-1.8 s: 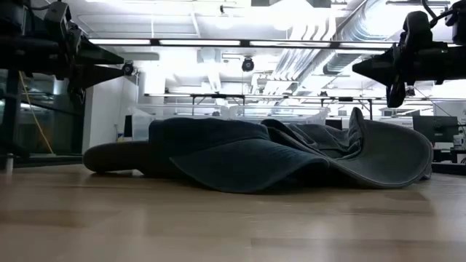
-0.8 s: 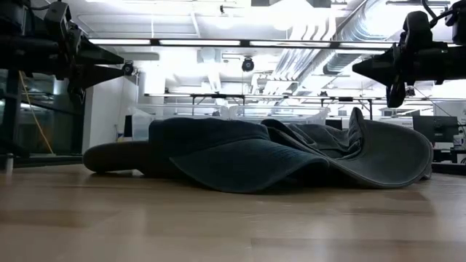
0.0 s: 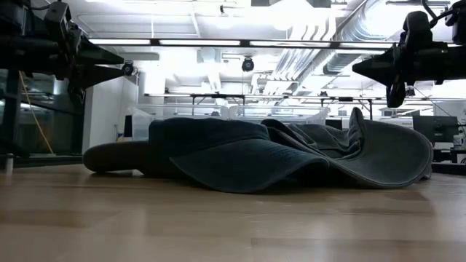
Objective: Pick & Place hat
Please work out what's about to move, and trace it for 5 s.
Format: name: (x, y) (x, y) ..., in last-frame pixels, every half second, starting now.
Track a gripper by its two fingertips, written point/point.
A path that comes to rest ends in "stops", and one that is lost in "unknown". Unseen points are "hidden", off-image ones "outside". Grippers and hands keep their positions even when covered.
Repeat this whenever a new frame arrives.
robot's left gripper: (125, 76)/(125, 65) (125, 69)/(125, 58) (124, 49)/(123, 37) (129, 43)/(128, 31) (148, 51)/(149, 42) (179, 56)/(182, 48) (175, 98)/(176, 88) (173, 131)/(172, 121) (177, 142)/(179, 133) (180, 152)/(183, 142) (180, 152)/(184, 143)

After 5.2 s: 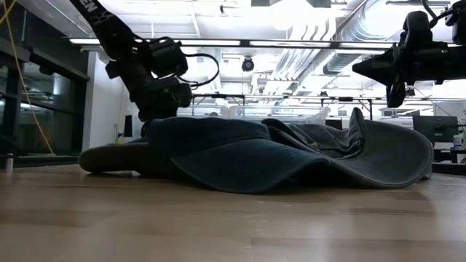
dark gray visor: (142, 158) (140, 155) (144, 138) (154, 91) (170, 56) (186, 59) (191, 76) (186, 92) (184, 104) (178, 140) (179, 147)
robot's left gripper: (180, 151)/(183, 144) (173, 153)/(173, 152) (170, 128)/(170, 128) (166, 82)/(167, 82) (180, 38)/(180, 38) (189, 45)/(189, 45) (195, 67)/(195, 66) (193, 86)/(193, 86) (191, 92)/(193, 91) (189, 93)/(194, 91) (197, 84)/(203, 79)

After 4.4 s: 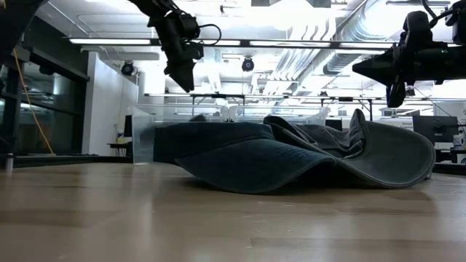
robot's left gripper: (189, 93)/(194, 91) (194, 89)/(200, 85) (204, 65)/(209, 55) (217, 49)/(220, 36) (218, 52)/(221, 38) (204, 57)/(209, 42) (192, 59)/(196, 44) (187, 65)/(191, 50) (179, 61)/(182, 46) (179, 68)/(182, 52) (198, 86)/(201, 70)

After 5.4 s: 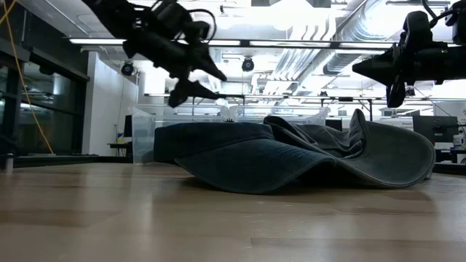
robot's left gripper: (221, 97)/(228, 80) (249, 111)/(262, 94) (261, 131)/(277, 114) (254, 137)/(271, 120) (255, 136)/(272, 119) (267, 146)/(285, 128) (272, 148)/(290, 129) (270, 151)/(288, 132) (270, 153)/(287, 134) (256, 136)/(274, 120) (266, 121)/(287, 105)

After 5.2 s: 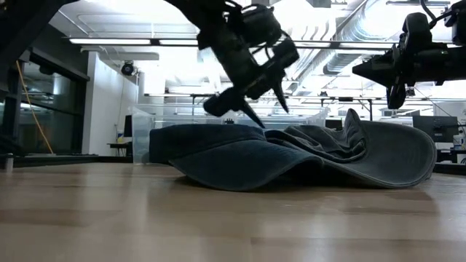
gray baseball cap: (353, 154) (353, 154) (352, 154) (351, 154) (350, 154) (348, 153) (346, 152) (341, 145) (325, 115) (309, 89) (296, 87)
robot's left gripper: (264, 130)/(285, 115) (269, 136)/(285, 121) (269, 134)/(268, 137) (279, 125)/(274, 132) (278, 139)/(271, 149) (295, 128)/(288, 141) (301, 123)/(298, 129) (294, 128)/(294, 128) (306, 65)/(306, 65) (285, 69)/(285, 70) (276, 66)/(276, 67)
robot's right gripper: (353, 70)/(353, 70) (353, 70)/(353, 70) (353, 70)/(353, 70) (353, 70)/(353, 70) (353, 71)/(353, 71) (353, 71)/(353, 71) (353, 71)/(353, 71) (353, 71)/(353, 71) (353, 71)/(353, 71) (357, 42)/(357, 42) (334, 57)/(339, 74)

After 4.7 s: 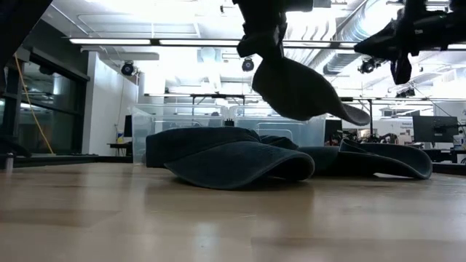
gray baseball cap: (302, 90) (295, 86) (294, 84) (296, 79) (297, 74) (294, 67) (292, 60) (290, 52) (291, 43) (291, 48) (291, 51)
robot's left gripper: (281, 69)/(281, 69) (274, 65)/(274, 65) (274, 61)/(274, 62) (275, 58)/(275, 59) (274, 56)/(274, 58) (271, 51)/(270, 55) (258, 51)/(259, 55) (257, 29)/(259, 31) (260, 36)/(267, 41) (252, 35)/(261, 45) (221, 35)/(231, 46)
robot's right gripper: (353, 49)/(353, 51) (320, 62)/(330, 85) (308, 72)/(319, 95) (307, 72)/(313, 92) (309, 76)/(309, 77) (309, 72)/(309, 73) (308, 67)/(308, 68) (303, 47)/(303, 48) (303, 40)/(303, 40) (304, 46)/(304, 46) (306, 50)/(306, 50)

